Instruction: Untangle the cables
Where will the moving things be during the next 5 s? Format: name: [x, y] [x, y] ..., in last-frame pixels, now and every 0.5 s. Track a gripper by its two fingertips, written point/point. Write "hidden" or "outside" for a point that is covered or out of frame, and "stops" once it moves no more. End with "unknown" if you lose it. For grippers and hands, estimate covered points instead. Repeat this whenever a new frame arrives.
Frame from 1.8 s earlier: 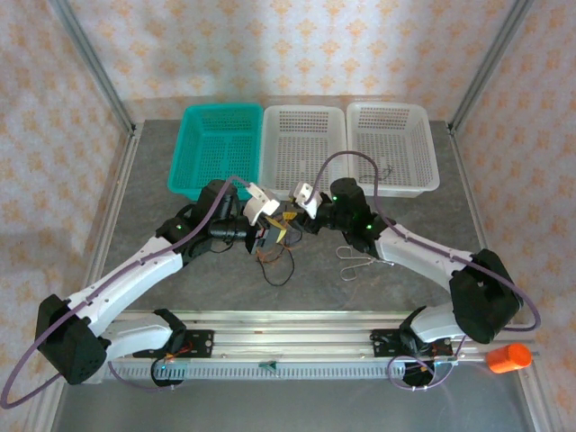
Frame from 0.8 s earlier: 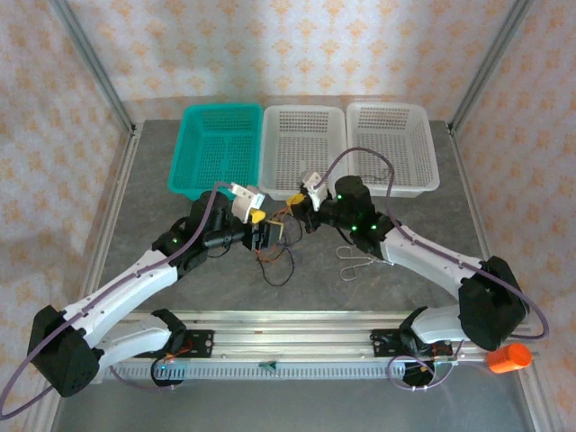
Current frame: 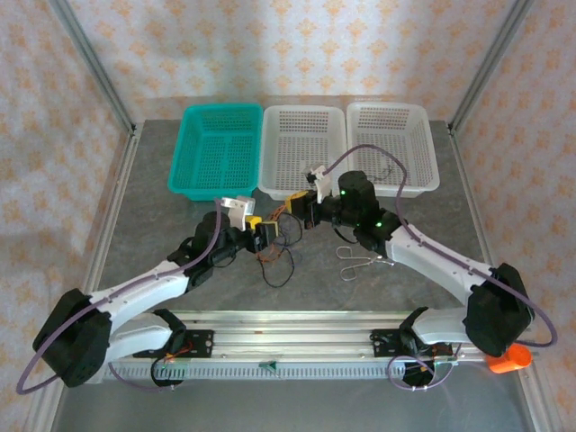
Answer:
thin red cable: [277, 226] [278, 219] [280, 213] [290, 204] [301, 196] [311, 187] [306, 153] [300, 150] [301, 164] [306, 172] [308, 174]
robot's left gripper: [261, 219]/[276, 224] [267, 214]/[278, 216] [268, 225]/[276, 226] [268, 235]/[275, 236] [264, 230]/[277, 232] [249, 201]/[278, 202] [241, 206]/[270, 203] [244, 212]/[275, 208] [242, 211]/[273, 206] [238, 219]/[268, 216] [237, 227]/[262, 225]
robot's right gripper: [287, 201]/[287, 201] [288, 200]/[288, 200] [294, 186]/[294, 186] [308, 176]/[308, 176] [329, 168]/[329, 168] [334, 152]/[334, 152] [324, 125]/[325, 125] [322, 111]/[322, 111] [311, 143]/[312, 143] [305, 154]/[319, 155] [304, 149]/[324, 151]

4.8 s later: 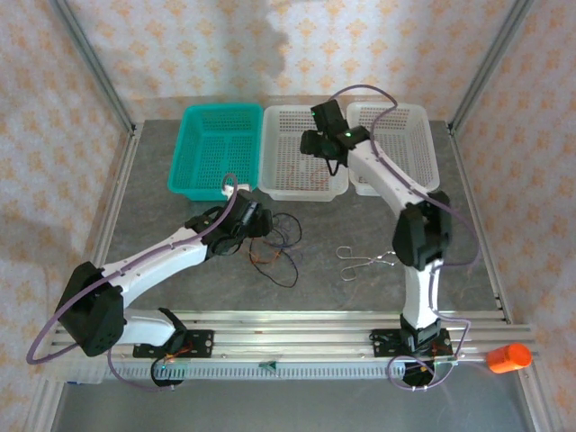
thin orange cable: [266, 250] [266, 250] [266, 250] [266, 250] [267, 250] [271, 247] [279, 243] [287, 239] [292, 237] [292, 230] [292, 223]
robot's left gripper: [239, 220]/[265, 217] [239, 241]/[263, 241] [243, 251]/[261, 251] [245, 255]/[256, 255] [252, 252]/[254, 252] [260, 232]/[260, 232] [267, 221]/[268, 221] [279, 224]/[279, 224] stops
robot's right gripper: [307, 145]/[324, 147] [297, 180]/[315, 180] [308, 214]/[319, 216] [308, 220]/[319, 223] [310, 217]/[321, 221] [313, 218]/[332, 222] [300, 229]/[315, 228] [289, 227]/[305, 223] [287, 221]/[300, 218] [298, 218]/[302, 217] [313, 208]/[313, 208]

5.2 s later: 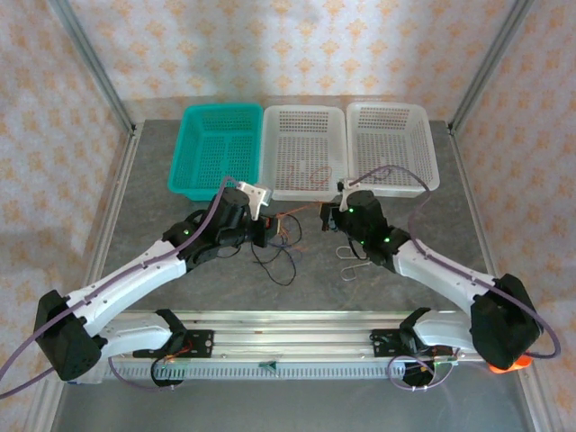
thin orange cable: [292, 220] [292, 214] [291, 209] [293, 204] [298, 199] [304, 178] [308, 165] [309, 167] [312, 171] stops
robot's left gripper: [278, 222]/[278, 222] [277, 216]/[277, 216] [280, 206]/[280, 206] [278, 203]/[278, 204] [261, 192]/[261, 192] [271, 170]/[271, 170] [288, 147]/[288, 147] [292, 151]/[292, 151] [288, 150]/[295, 149] [277, 144]/[292, 143] [257, 176]/[273, 175]
robot's right gripper: [323, 205]/[324, 205] [305, 221]/[318, 214] [300, 231]/[311, 225] [314, 220]/[314, 219] [340, 209]/[340, 209] [354, 180]/[355, 180] [336, 153]/[336, 153] [316, 151]/[316, 151] [308, 149]/[316, 150] [313, 146]/[326, 147] [305, 177]/[317, 175]

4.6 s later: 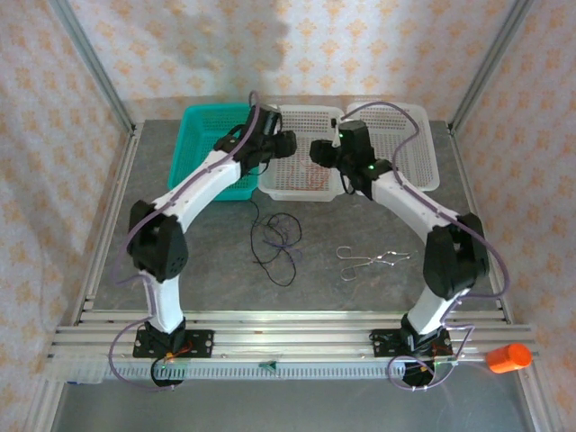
thin blue cable: [284, 245] [284, 245] [284, 245] [284, 245] [284, 245] [284, 245] [285, 241] [286, 231] [286, 221] [285, 211] [283, 200]
robot's left gripper: [274, 143]/[290, 141] [251, 186]/[267, 184] [234, 222]/[249, 219] [250, 240]/[262, 238] [253, 242]/[265, 239] [254, 243]/[265, 240] [257, 231]/[269, 228] [262, 223]/[275, 221] [272, 228]/[287, 227] [266, 222]/[284, 220] [265, 209]/[279, 207]
robot's right gripper: [314, 147]/[327, 148] [301, 187]/[313, 184] [294, 224]/[306, 221] [289, 243]/[300, 242] [286, 254]/[296, 253] [288, 255]/[290, 254] [294, 240]/[294, 240] [295, 220]/[295, 220] [290, 209]/[290, 209] [290, 190]/[290, 189] [289, 183]/[289, 183]

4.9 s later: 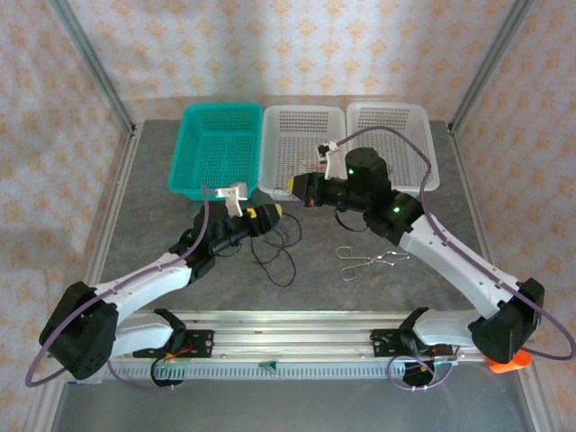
thin blue cable: [284, 200] [281, 200] [280, 196] [273, 189] [262, 181] [244, 163] [230, 150] [228, 156] stops
robot's left gripper: [265, 210]/[279, 207] [273, 207]/[283, 205] [276, 204]/[276, 204] [270, 207]/[270, 207] [243, 176]/[243, 176] [211, 152]/[212, 152] [209, 143]/[209, 143] [213, 151]/[217, 150] [211, 157]/[224, 153] [227, 193]/[241, 190] [245, 236]/[255, 233]
robot's right gripper: [289, 183]/[289, 183] [286, 186]/[286, 186] [294, 179]/[294, 179] [315, 162]/[315, 162] [314, 169]/[323, 170] [294, 197]/[303, 195] [286, 201]/[304, 199] [293, 191]/[323, 198] [298, 209]/[326, 213] [293, 227]/[308, 227] [287, 219]/[297, 219]

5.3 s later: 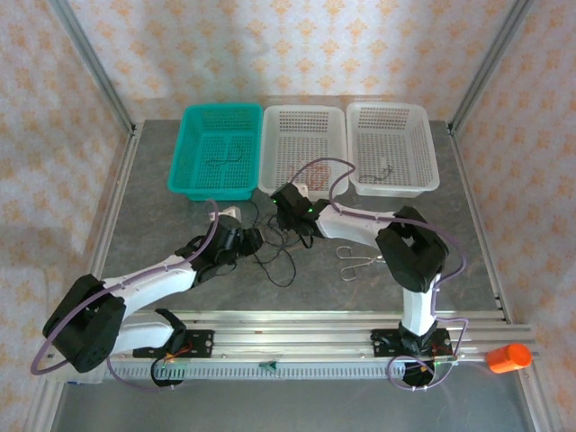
thin blue cable: [282, 232] [282, 232] [282, 232] [283, 223] [284, 214] [293, 199] [302, 191] [305, 187] [299, 184] [296, 185] [292, 183]
robot's left gripper: [251, 239]/[259, 235] [257, 241]/[264, 238] [265, 236]/[272, 233] [272, 236]/[277, 234] [275, 235]/[280, 233] [273, 237]/[278, 235] [258, 209]/[269, 207] [249, 183]/[264, 183] [276, 200]/[287, 203] [287, 203]/[287, 203] [281, 195]/[282, 195]
robot's right gripper: [286, 217]/[293, 217] [289, 220]/[292, 220] [288, 220]/[288, 220] [285, 213]/[285, 213] [286, 197]/[286, 198] [307, 175]/[307, 175] [327, 166]/[327, 166] [319, 170]/[319, 169] [310, 174]/[310, 174] [307, 175]/[307, 175] [334, 168]/[352, 168]

